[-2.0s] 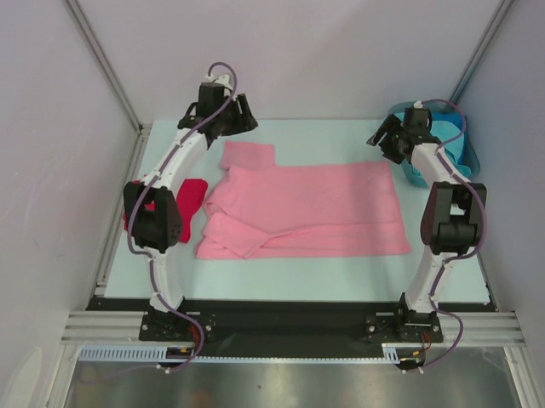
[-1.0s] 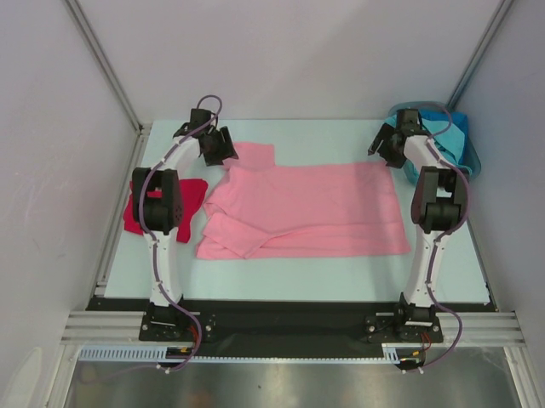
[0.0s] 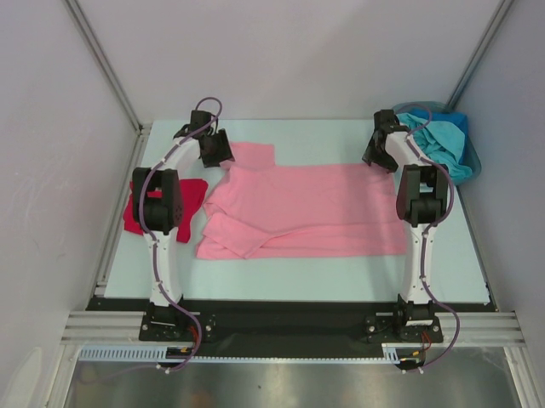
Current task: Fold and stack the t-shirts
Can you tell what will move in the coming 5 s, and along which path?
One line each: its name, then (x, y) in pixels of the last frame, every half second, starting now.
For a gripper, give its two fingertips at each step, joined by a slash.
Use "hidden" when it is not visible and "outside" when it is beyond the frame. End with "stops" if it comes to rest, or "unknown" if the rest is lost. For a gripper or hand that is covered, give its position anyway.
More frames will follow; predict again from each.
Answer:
robot's right gripper: (373, 166)/(390, 172) (374, 166)/(386, 170) (374, 166)/(392, 172) (375, 167)/(391, 173) (373, 168)/(384, 174) (377, 172)/(380, 173) stops

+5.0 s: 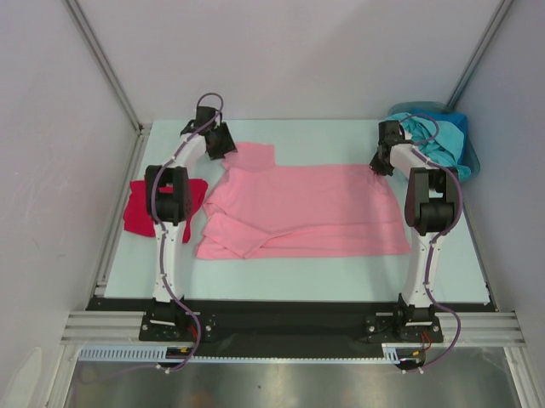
robot's left gripper: (226, 156)/(237, 151) (228, 157)/(238, 152) (215, 162)/(227, 157) (215, 162)/(226, 158) (226, 162)/(237, 158) (233, 162)/(233, 162) (231, 162)/(231, 162) (230, 152)/(230, 152) (224, 160)/(224, 160) (220, 166)/(220, 166) (216, 179)/(216, 179)
robot's right gripper: (377, 173)/(378, 173) (376, 173)/(376, 173) (375, 174)/(375, 174) (374, 174)/(375, 174) (374, 174)/(374, 174) (373, 175)/(373, 175) (375, 177)/(375, 177) (372, 168)/(372, 168) (391, 168)/(391, 168) (395, 189)/(395, 189) (397, 193)/(397, 193)

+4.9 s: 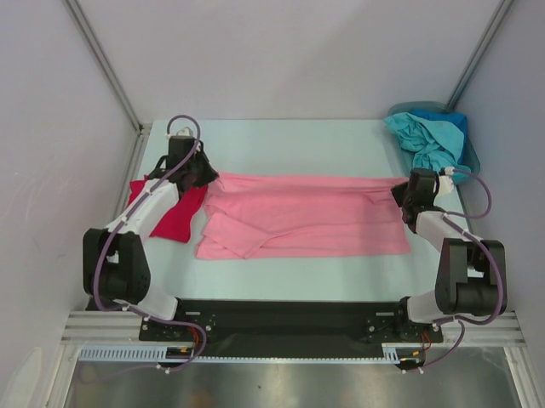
pink t-shirt: (303, 217) (304, 224) (302, 227) stops
robot's left gripper: (216, 175)/(216, 175) (214, 195)/(214, 195) (212, 209)/(212, 209) (204, 214)/(213, 208) (231, 236)/(241, 231) (215, 259)/(225, 254) (211, 271)/(221, 264) (216, 268)/(225, 260) (210, 266)/(219, 258) (206, 265)/(215, 257) (208, 262)/(216, 253)
robot's right gripper: (397, 188)/(397, 188) (402, 202)/(402, 202) (404, 206)/(406, 212) (403, 204)/(409, 219) (389, 208)/(397, 223) (387, 217)/(396, 233) (385, 216)/(395, 234) (391, 224)/(399, 242) (399, 227)/(408, 246) (395, 235)/(403, 255) (394, 235)/(401, 255)

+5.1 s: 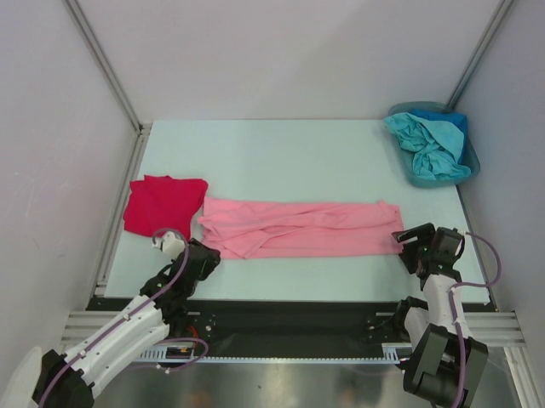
pink t-shirt: (301, 229) (301, 229) (301, 229) (301, 229) (301, 229) (301, 229) (306, 226) (321, 225) (311, 226) (296, 227) (282, 227)
robot's left gripper: (208, 260)/(217, 252) (206, 260)/(214, 251) (205, 266)/(215, 256) (208, 261)/(217, 251) (208, 250)/(218, 239) (209, 246)/(216, 238) (216, 227)/(216, 227) (238, 181)/(238, 181) (243, 166)/(243, 166) (267, 157)/(267, 157) (292, 163)/(292, 163)
robot's right gripper: (394, 233)/(401, 253) (396, 229)/(402, 249) (395, 228)/(401, 248) (395, 228)/(401, 248) (395, 227)/(400, 247) (395, 231)/(397, 239) (394, 237)/(394, 237) (380, 247)/(380, 247) (357, 260)/(357, 260) (323, 277)/(323, 277) (289, 285)/(289, 285)

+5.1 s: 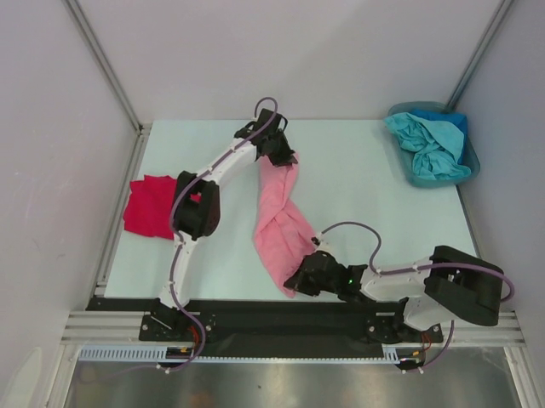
pink t-shirt: (280, 227) (272, 229) (266, 228) (266, 224) (258, 217) stops
robot's left gripper: (296, 163)/(296, 163) (304, 175)/(304, 175) (282, 162)/(282, 162) (254, 156)/(254, 156) (221, 141)/(221, 141) (227, 152)/(234, 150) (211, 147)/(220, 144) (205, 144)/(213, 139) (211, 186)/(219, 181) (212, 191)/(219, 186) (208, 188)/(215, 182)
robot's right gripper: (286, 285)/(286, 285) (247, 292)/(247, 292) (249, 295)/(249, 295) (253, 294)/(253, 294) (255, 294)/(255, 294) (246, 293)/(255, 293) (242, 291)/(256, 291) (237, 267)/(251, 266) (296, 164)/(306, 173) (274, 167)/(282, 174) (259, 153)/(266, 159)

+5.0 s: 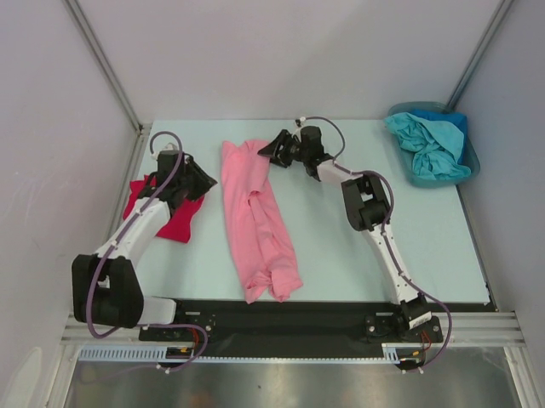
pink t-shirt: (257, 221) (258, 221) (271, 206) (280, 192) stops
robot's left gripper: (208, 188)/(215, 182) (207, 190)/(214, 184) (212, 192)/(219, 186) (222, 194)/(229, 190) (222, 195)/(229, 191) (228, 208)/(235, 204) (242, 233)/(249, 230) (241, 252)/(248, 249) (245, 255)/(253, 254) (245, 257)/(252, 255) (247, 263)/(253, 262)
robot's right gripper: (259, 154)/(265, 159) (270, 162)/(270, 162) (302, 150)/(302, 150) (307, 119)/(307, 119) (303, 131)/(316, 142) (321, 135)/(339, 149) (316, 211)/(336, 224) (299, 238)/(318, 248) (279, 250)/(294, 257) (291, 259)/(291, 259) (296, 261)/(296, 261)

